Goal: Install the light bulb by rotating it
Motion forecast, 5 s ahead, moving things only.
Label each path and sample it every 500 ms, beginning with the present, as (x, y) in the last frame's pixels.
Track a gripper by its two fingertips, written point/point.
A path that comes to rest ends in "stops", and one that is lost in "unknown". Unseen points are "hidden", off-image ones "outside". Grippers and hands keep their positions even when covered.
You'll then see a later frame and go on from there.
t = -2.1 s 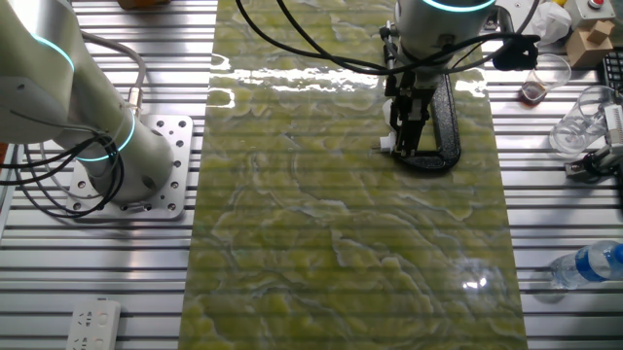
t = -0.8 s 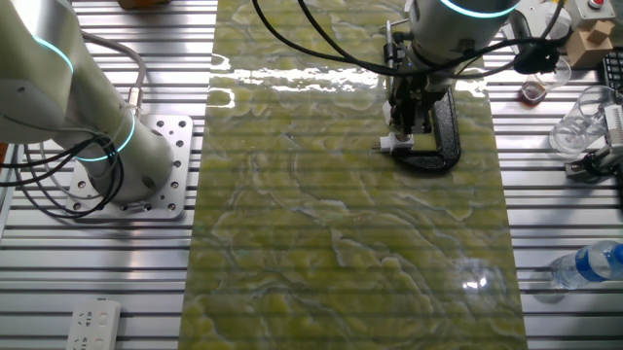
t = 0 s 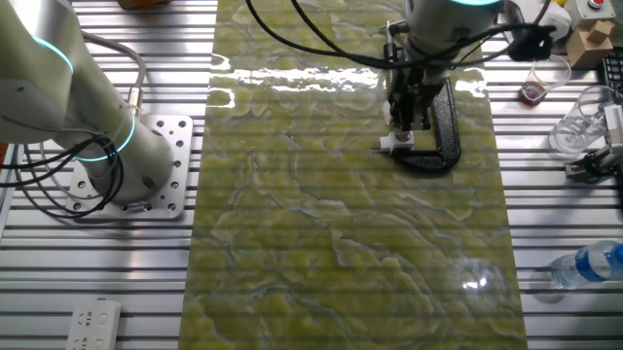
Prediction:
gripper: (397, 127)/(397, 127) (395, 127)/(395, 127) (396, 128)/(396, 128) (397, 128)/(397, 128) (397, 87)/(397, 88) (390, 55)/(402, 65) (387, 58)/(410, 72) (386, 73)/(411, 87) (383, 81)/(414, 96) (382, 89)/(414, 105) (383, 99)/(412, 113)

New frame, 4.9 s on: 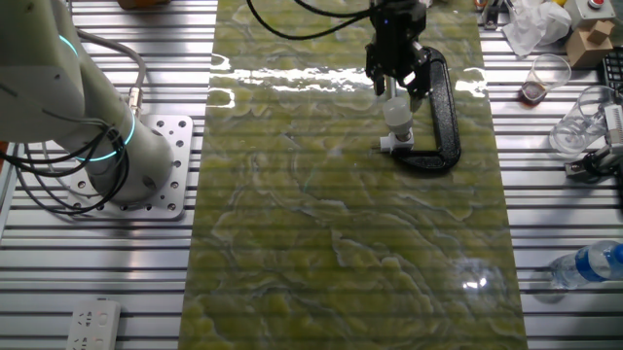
white light bulb: (398, 117) (397, 117) (397, 117) (397, 117) (397, 117) (397, 117) (397, 117) (397, 117) (400, 117) (406, 115) (411, 112)
gripper: (381, 96)/(413, 111) (385, 106)/(409, 117) (386, 109)/(410, 120) (387, 112)/(411, 122) (389, 114)/(410, 123) (389, 114)/(410, 123) (389, 114)/(410, 123) (389, 114)/(410, 123) (390, 114)/(410, 123) (403, 110)/(424, 118) (404, 105)/(424, 115)

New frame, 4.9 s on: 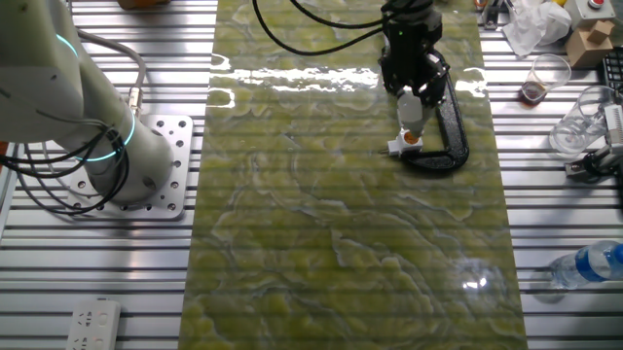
white light bulb: (411, 112) (412, 111) (413, 112) (418, 118) (420, 121) (420, 122) (421, 124) (421, 124) (420, 125) stops
gripper: (404, 109)/(424, 117) (405, 103)/(424, 116) (406, 104)/(422, 122) (411, 109)/(427, 127) (411, 112)/(429, 129) (410, 115)/(431, 127) (408, 119)/(431, 128) (409, 120)/(432, 127) stops

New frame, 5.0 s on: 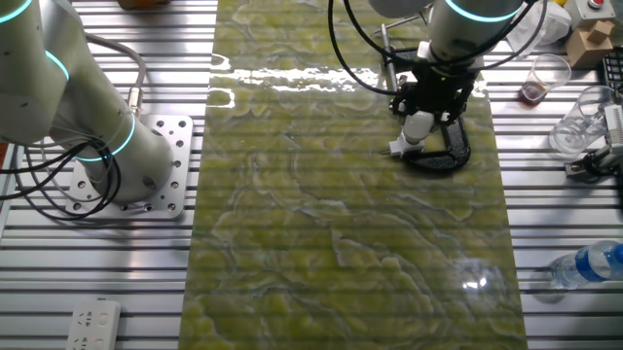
gripper: (404, 123)/(428, 130) (404, 124)/(427, 131) (404, 124)/(427, 131) (404, 123)/(426, 132) (405, 122)/(426, 134) (406, 121)/(425, 135) (408, 119)/(423, 137) (411, 118)/(420, 138) stops

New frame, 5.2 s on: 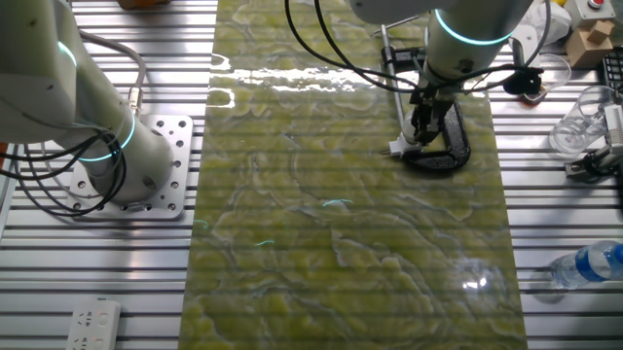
gripper: (416, 118)/(416, 139) (416, 118)/(416, 139) (416, 118)/(416, 139) (416, 118)/(416, 139) (418, 112)/(419, 142) (416, 108)/(422, 144) (409, 109)/(430, 142) (402, 115)/(438, 136) (399, 122)/(440, 129) (399, 127)/(439, 124) (397, 130)/(437, 124)

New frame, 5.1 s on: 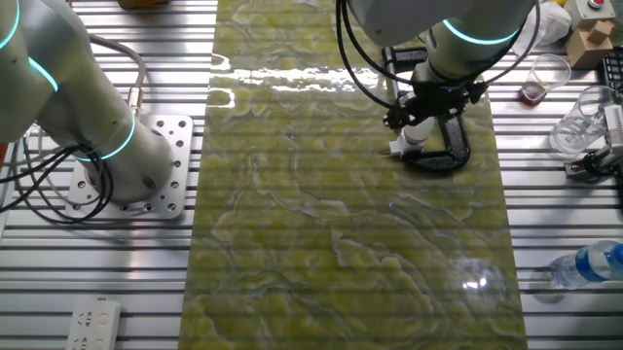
gripper: (397, 130)/(437, 124) (400, 130)/(435, 124) (406, 130)/(428, 126) (405, 128)/(428, 127) (406, 125)/(428, 130) (407, 122)/(427, 134) (409, 121)/(425, 137) (411, 119)/(422, 139) (412, 119)/(419, 139) (409, 113)/(424, 143) (402, 107)/(436, 143)

